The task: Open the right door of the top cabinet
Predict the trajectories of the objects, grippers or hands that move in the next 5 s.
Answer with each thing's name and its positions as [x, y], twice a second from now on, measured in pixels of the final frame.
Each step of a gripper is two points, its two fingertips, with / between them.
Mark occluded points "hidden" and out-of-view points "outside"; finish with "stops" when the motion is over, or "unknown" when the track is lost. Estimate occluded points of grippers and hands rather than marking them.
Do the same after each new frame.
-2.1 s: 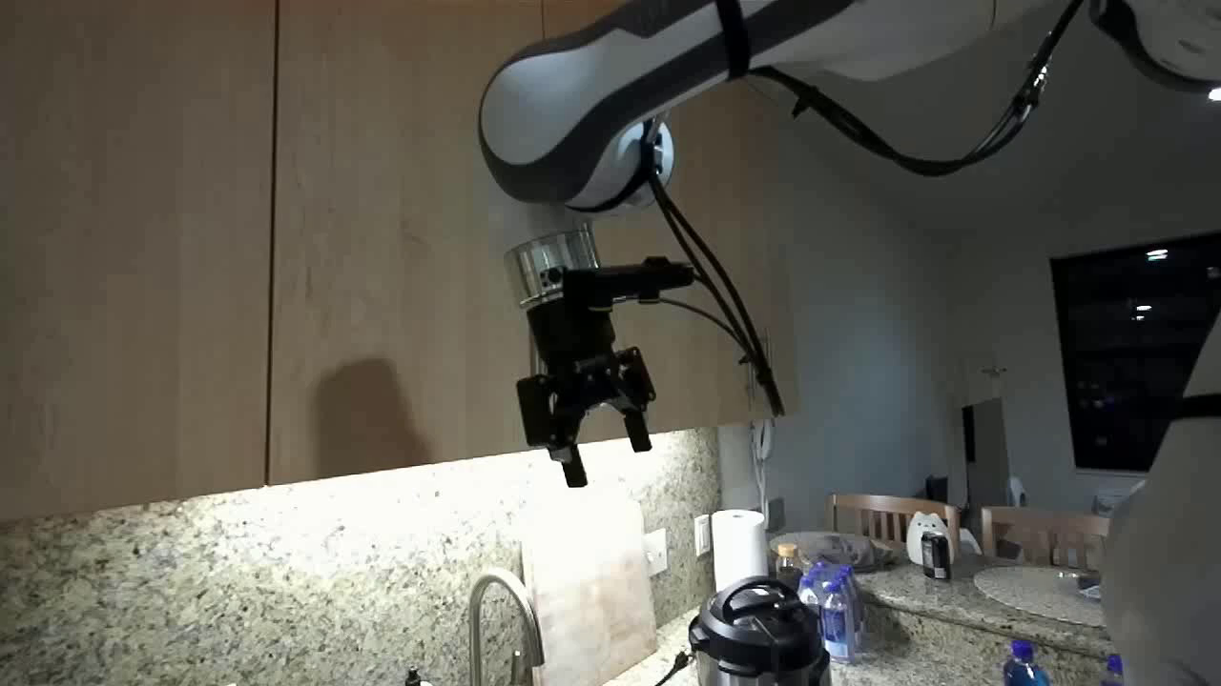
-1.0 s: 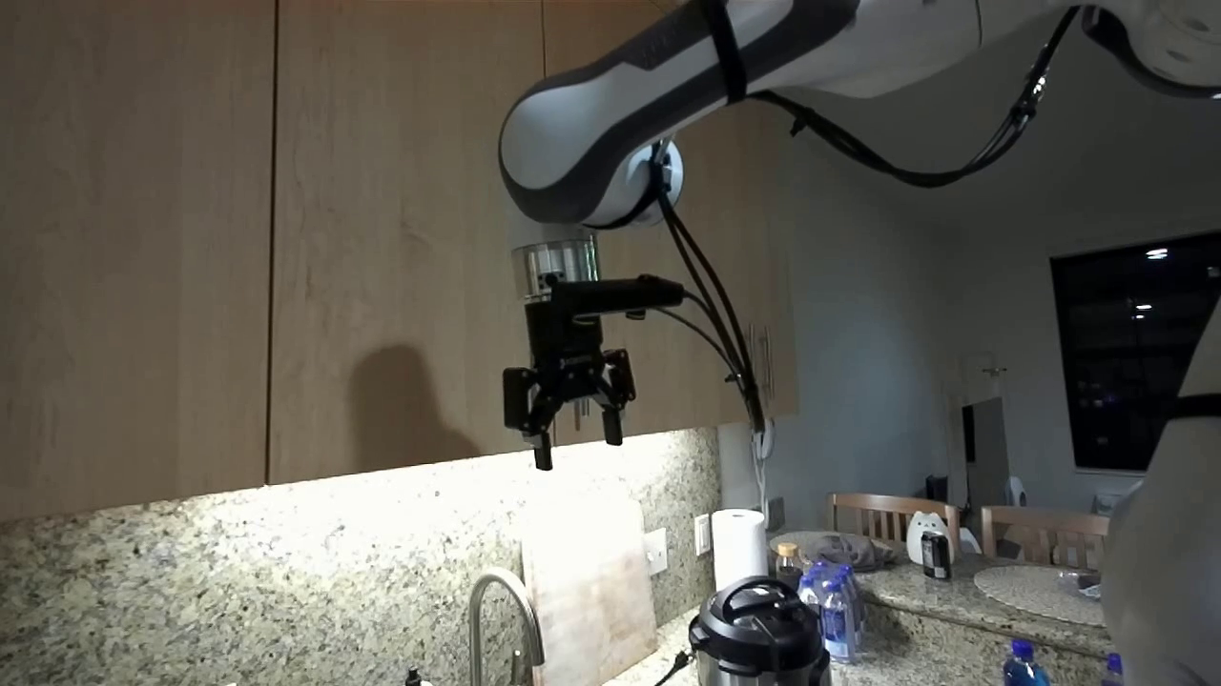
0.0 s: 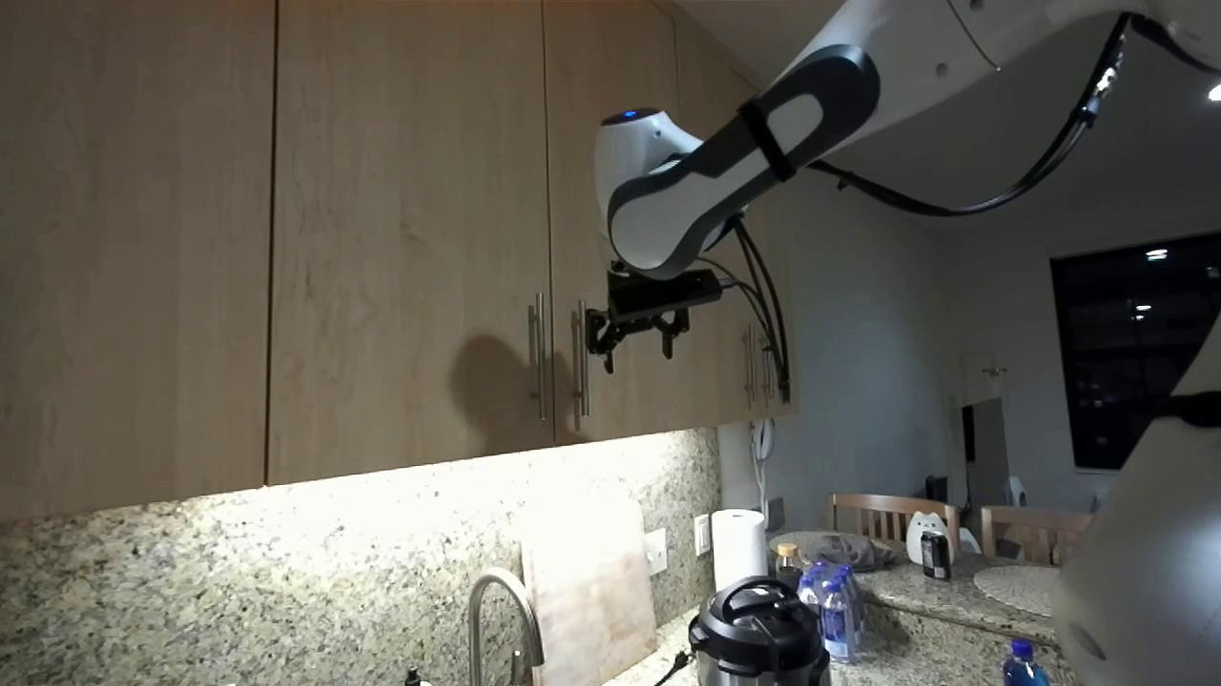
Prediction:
gripper: [667, 354]/[613, 368] [662, 353]/[608, 366] [650, 361]/[596, 367] [637, 358]/[588, 361] [630, 360]/[582, 362] [633, 363]/[586, 365] [635, 364]/[588, 366] [640, 366]/[593, 365] [649, 366]/[601, 365] [665, 368]/[615, 364] [686, 366]/[635, 363]

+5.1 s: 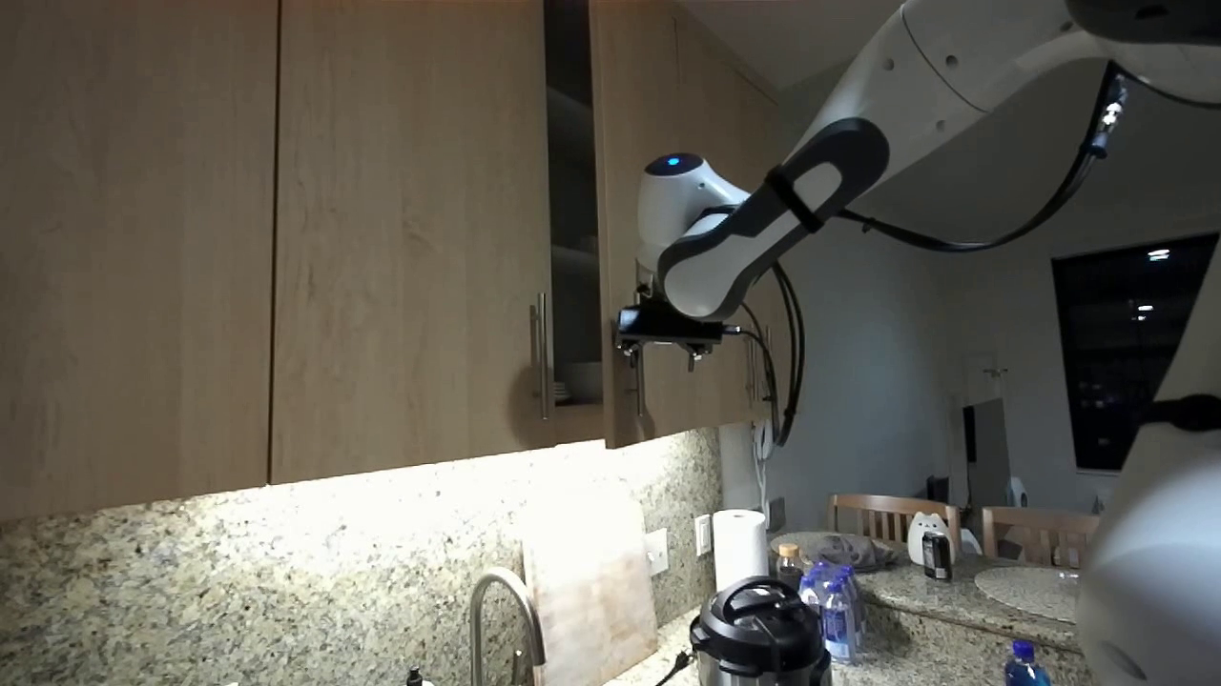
wooden cabinet door: [643, 213] [654, 213] [668, 213] [691, 213] [710, 213] [716, 213] stops
gripper: [689, 366]/[638, 363] [710, 367]/[657, 363] [739, 367]/[686, 362] [779, 370]/[726, 361] [823, 371]/[770, 362] [825, 373]/[772, 364] [835, 375]/[781, 364] [875, 366]/[821, 352] [935, 370]/[875, 362] [967, 409]/[898, 406] [974, 403]/[901, 407]

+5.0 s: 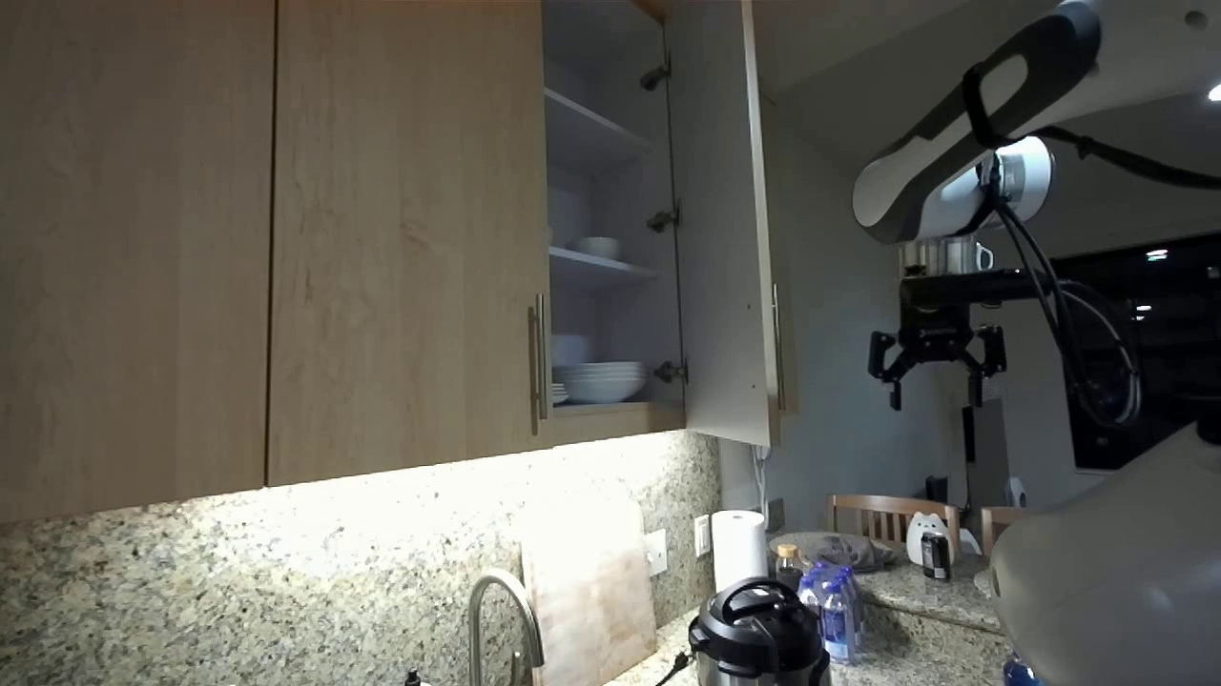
wooden cabinet door: [721, 213] [721, 213] [721, 213] [721, 213] [721, 213] [722, 213] [729, 213] [751, 213] [764, 213] stops
gripper: [974, 403]/[901, 407] [923, 349]/[853, 358] [855, 323]/[791, 337] [769, 305]/[709, 320] [716, 309]/[661, 320] [713, 316]/[663, 326] [729, 320]/[681, 329] [771, 312]/[723, 319] [812, 312]/[763, 316] [823, 315]/[774, 314] [842, 316]/[793, 314]

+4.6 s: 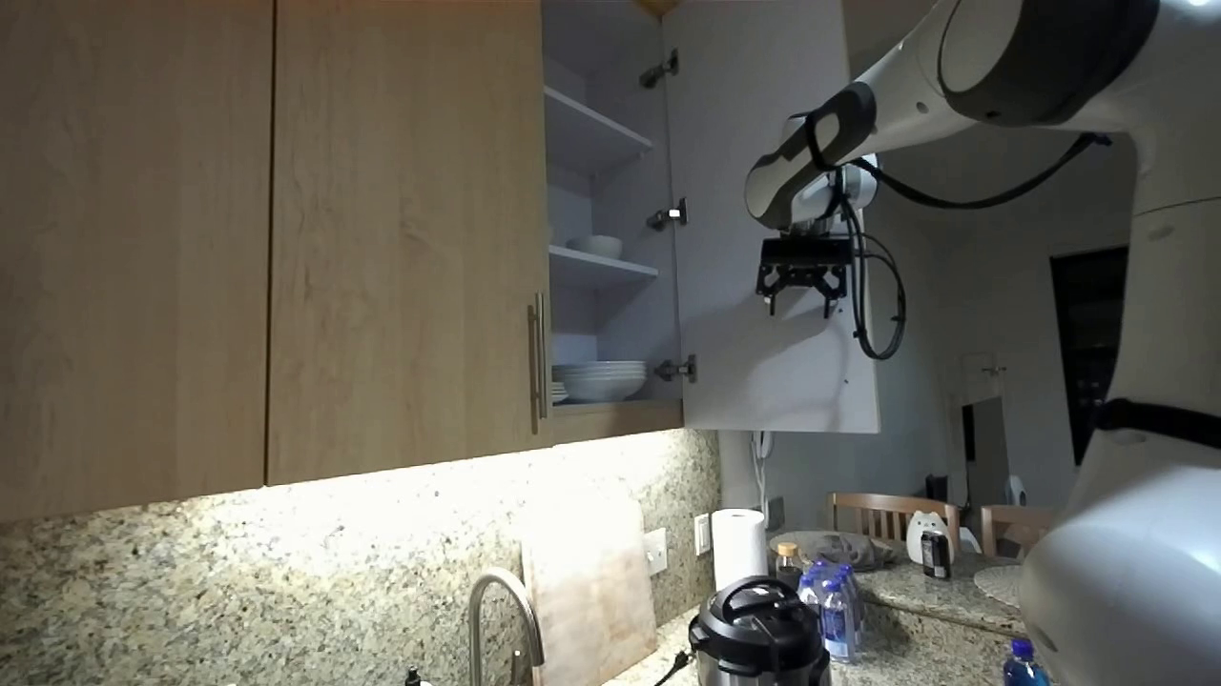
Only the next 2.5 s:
gripper: [826, 315]/[777, 313] [845, 317]/[795, 315] [864, 339]/[809, 336] [862, 378]/[798, 379] [862, 380]/[799, 393] [840, 364]/[785, 382]

